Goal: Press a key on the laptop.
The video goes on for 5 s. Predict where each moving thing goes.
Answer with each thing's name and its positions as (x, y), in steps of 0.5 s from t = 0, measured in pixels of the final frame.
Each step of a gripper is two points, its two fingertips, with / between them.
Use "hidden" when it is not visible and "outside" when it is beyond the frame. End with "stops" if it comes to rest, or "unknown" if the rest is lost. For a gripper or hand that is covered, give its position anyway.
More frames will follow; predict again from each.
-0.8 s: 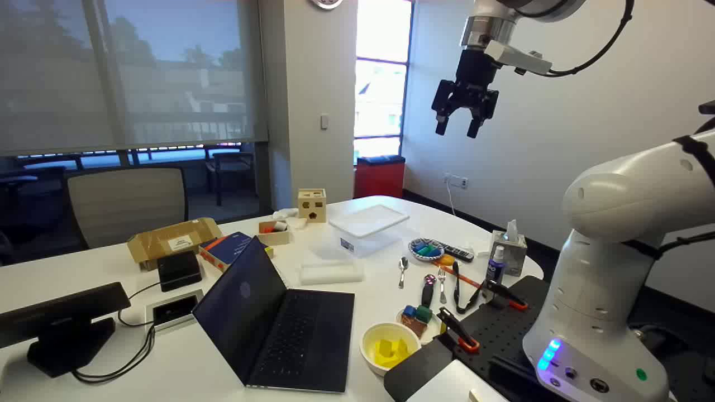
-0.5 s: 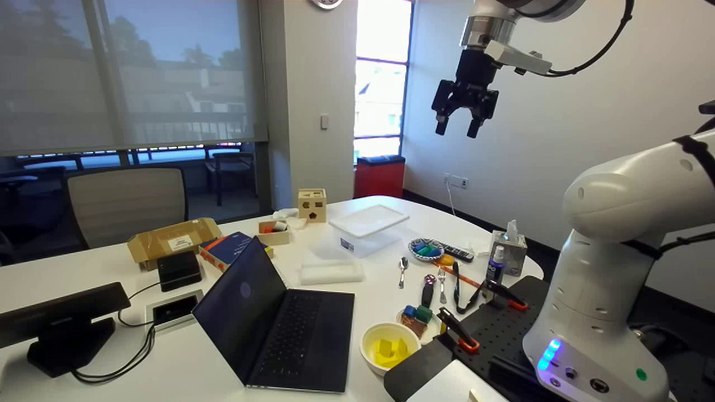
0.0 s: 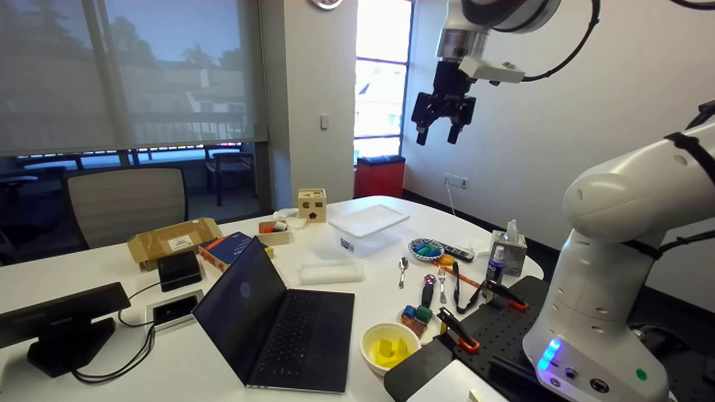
gripper: (448, 143)/(420, 144) (396, 174)/(370, 181) (362, 214)/(339, 224) (335, 239)/(326, 245) (313, 264)/(313, 264) (303, 277)/(303, 278) (299, 289)/(299, 289) (296, 290)/(295, 290) (293, 294)/(293, 294) stops

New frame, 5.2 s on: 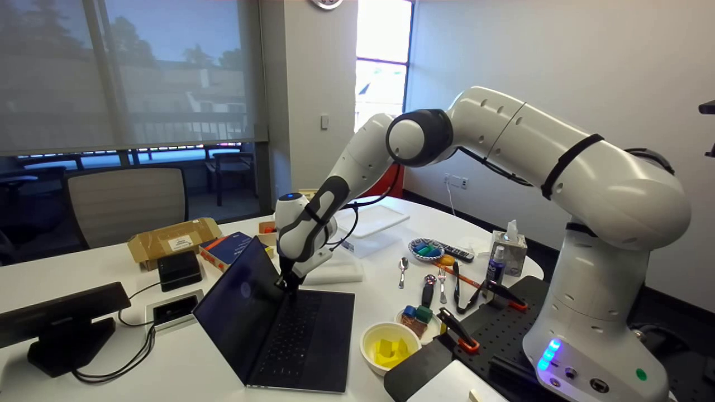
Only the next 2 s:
gripper: (292, 297)/(292, 297) (292, 297)/(292, 297) (293, 295)/(293, 295) (303, 276)/(301, 278) (322, 248)/(307, 257)

